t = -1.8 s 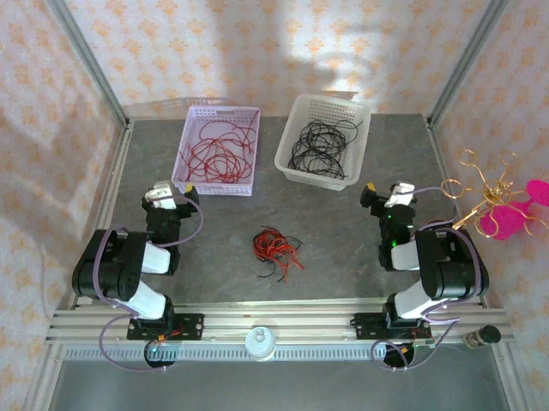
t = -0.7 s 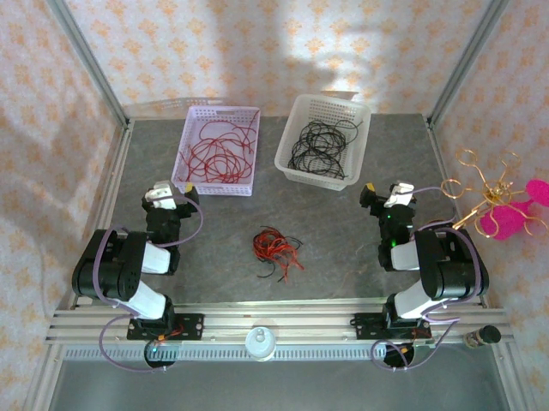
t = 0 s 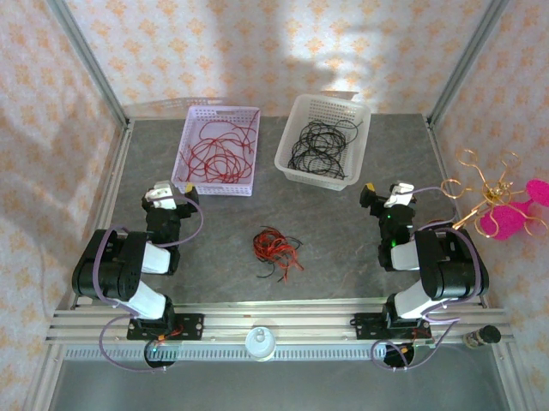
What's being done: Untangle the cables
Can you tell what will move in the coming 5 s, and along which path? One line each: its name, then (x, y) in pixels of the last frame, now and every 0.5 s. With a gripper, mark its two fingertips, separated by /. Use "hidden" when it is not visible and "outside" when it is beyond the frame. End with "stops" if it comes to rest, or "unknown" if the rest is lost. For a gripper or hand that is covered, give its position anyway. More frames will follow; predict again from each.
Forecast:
black cable: (278, 247) (278, 247) (278, 247) (278, 247) (278, 247) (278, 247) (278, 247) (278, 247) (278, 247) (282, 242) (285, 236)
robot's left gripper: (157, 189)/(187, 185) (145, 176)/(175, 165) (208, 200)/(227, 197) (245, 227)/(261, 229) (247, 229)/(263, 231) (248, 228)/(263, 231) (260, 230)/(274, 237) (278, 225)/(289, 237) (279, 233)/(288, 244) (283, 231)/(283, 231) (285, 224)/(285, 224)
robot's right gripper: (372, 185)/(401, 191) (379, 163)/(406, 175) (327, 206)/(343, 209) (295, 241)/(306, 238) (294, 243)/(303, 241) (294, 240)/(297, 239) (297, 224)/(297, 224) (310, 226)/(311, 225) (313, 227)/(314, 227) (305, 231)/(313, 228) (297, 225)/(308, 219)

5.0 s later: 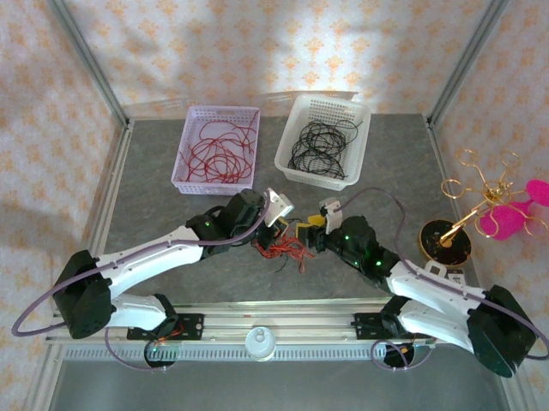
black cable: (285, 236) (284, 226) (283, 221) (283, 216) (285, 209) (282, 203) (273, 200) (272, 198) (275, 189) (278, 179) (271, 170)
black cable: (275, 246) (276, 238) (264, 236) (256, 233) (260, 228) (257, 231) (258, 233) (259, 236) (261, 235) (266, 235) (274, 240)
red cable: (283, 245) (285, 237) (273, 243) (269, 249) (280, 252) (279, 253) (278, 254) (278, 254) (277, 253) (277, 255) (281, 256)
red cable: (281, 247) (282, 240) (270, 245) (265, 249) (276, 253) stops
robot's left gripper: (285, 224)/(285, 224) (283, 217)/(283, 217) (276, 203)/(276, 203) (274, 190)/(274, 190) (269, 181)/(269, 181) (273, 173)/(273, 173) (266, 175)/(266, 175) (265, 170)/(265, 170) (262, 162)/(262, 162) (258, 148)/(258, 148) (246, 135)/(246, 135)
robot's right gripper: (298, 225)/(309, 219) (301, 210)/(308, 208) (322, 214)/(325, 214) (333, 219)/(336, 220) (341, 214)/(353, 219) (333, 191)/(356, 193) (291, 217)/(305, 205) (258, 222)/(271, 209) (264, 218)/(272, 214) (277, 230)/(286, 226) (287, 243)/(297, 238)

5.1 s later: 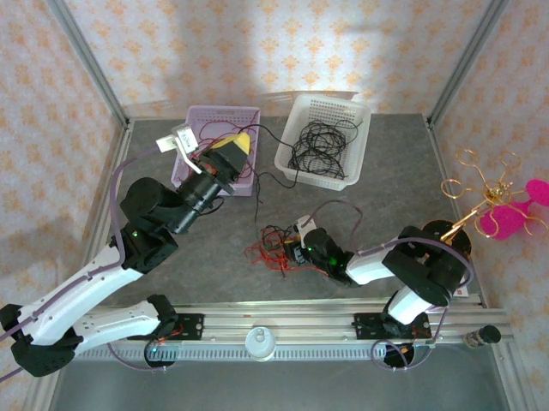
black cable: (269, 169) (269, 169) (275, 174) (273, 167) (275, 169) (280, 167) (287, 167) (288, 160) (280, 155) (191, 178) (254, 185)
robot's left gripper: (245, 134)/(245, 134) (250, 138)/(250, 138) (266, 138)/(266, 138) (256, 123)/(256, 124) (250, 122)/(250, 122) (263, 121)/(263, 121) (258, 119)/(258, 120) (227, 114)/(227, 114) (214, 112)/(214, 112) (158, 112)/(158, 112) (247, 140)/(247, 140)
robot's right gripper: (287, 243)/(298, 237) (284, 214)/(303, 204) (289, 178)/(311, 165) (304, 160)/(315, 160) (326, 189)/(342, 192) (330, 178)/(354, 178) (341, 163)/(375, 163) (390, 166)/(422, 181) (382, 161)/(412, 176) (381, 165)/(407, 178) (305, 174)/(323, 155)

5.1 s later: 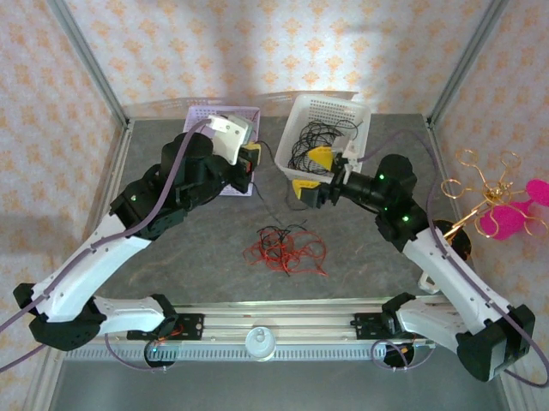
black cable: (275, 186) (279, 172) (283, 158) (332, 79) (331, 78) (325, 112) (325, 126) (327, 132) stops
robot's left gripper: (256, 146)/(256, 146) (275, 155)/(275, 155) (262, 149)/(282, 164) (248, 173)/(268, 187) (250, 178)/(270, 190) (253, 182)/(272, 193) (256, 188)/(274, 198) (258, 190)/(276, 199) (260, 190)/(279, 199) (259, 195)/(277, 203) (253, 220)/(269, 222)
robot's right gripper: (295, 180)/(309, 155) (276, 163)/(281, 146) (299, 112)/(299, 112) (361, 17)/(361, 17) (354, 38)/(354, 38) (342, 100)/(342, 100) (335, 135)/(335, 135) (331, 137)/(339, 140) (336, 119)/(348, 123) (341, 137)/(354, 140) (332, 181)/(345, 184)

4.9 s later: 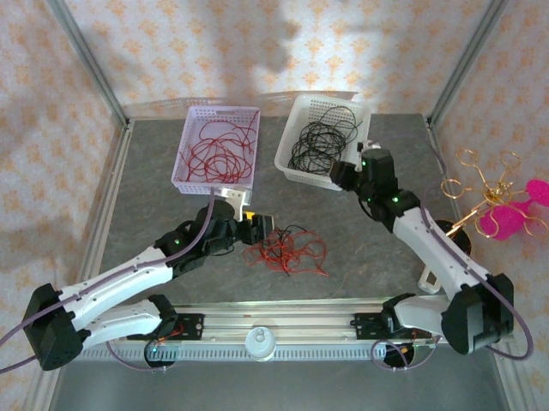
black cable: (279, 241) (279, 241) (279, 241) (279, 236) (285, 224) (286, 222) (279, 223) (272, 224) (267, 224) stops
red cable: (290, 253) (290, 253) (291, 252) (296, 240) (300, 221) (299, 218) (293, 213) (289, 204) (288, 195) (283, 180) (277, 167)
red cable: (283, 254) (283, 254) (283, 254) (284, 251) (288, 242) (289, 240) (285, 239) stops
robot's left gripper: (255, 214)/(271, 218) (247, 230)/(262, 230) (249, 228)/(264, 230) (250, 227)/(265, 231) (264, 211)/(282, 220) (283, 206)/(296, 214) (289, 196)/(289, 196) (281, 192)/(281, 192) (283, 176)/(283, 176) (275, 162)/(276, 162) (263, 142)/(263, 142)
robot's right gripper: (335, 167)/(348, 170) (321, 227)/(333, 230) (319, 250)/(328, 250) (324, 238)/(324, 238) (320, 209)/(320, 209) (316, 208)/(316, 208) (309, 209)/(317, 207) (293, 191)/(306, 187) (297, 193)/(304, 193) (305, 218)/(312, 219) (303, 220)/(312, 221)

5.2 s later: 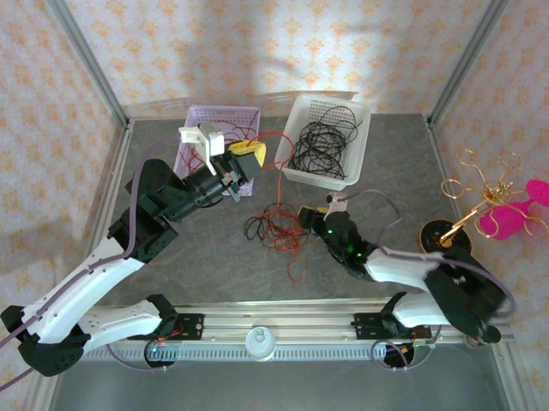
red cable: (275, 164) (281, 175) (285, 185) (281, 177) (258, 165) (248, 165) (226, 136) (216, 132) (217, 145) (220, 153) (222, 158)
robot's left gripper: (263, 145)/(263, 145) (273, 160)/(273, 160) (278, 177)/(278, 177) (275, 167)/(275, 168) (252, 150)/(252, 150) (239, 156)/(240, 157) (225, 113)/(225, 113) (208, 83)/(208, 83) (219, 104)/(219, 104) (225, 128)/(225, 128) (224, 139)/(225, 139)
robot's right gripper: (304, 208)/(317, 209) (291, 194)/(310, 182) (284, 173)/(294, 169) (283, 196)/(286, 195) (302, 194)/(304, 193) (315, 178)/(319, 178) (312, 183)/(317, 182) (310, 199)/(315, 198) (307, 208)/(311, 206) (297, 212)/(302, 210) (299, 210)/(303, 209)

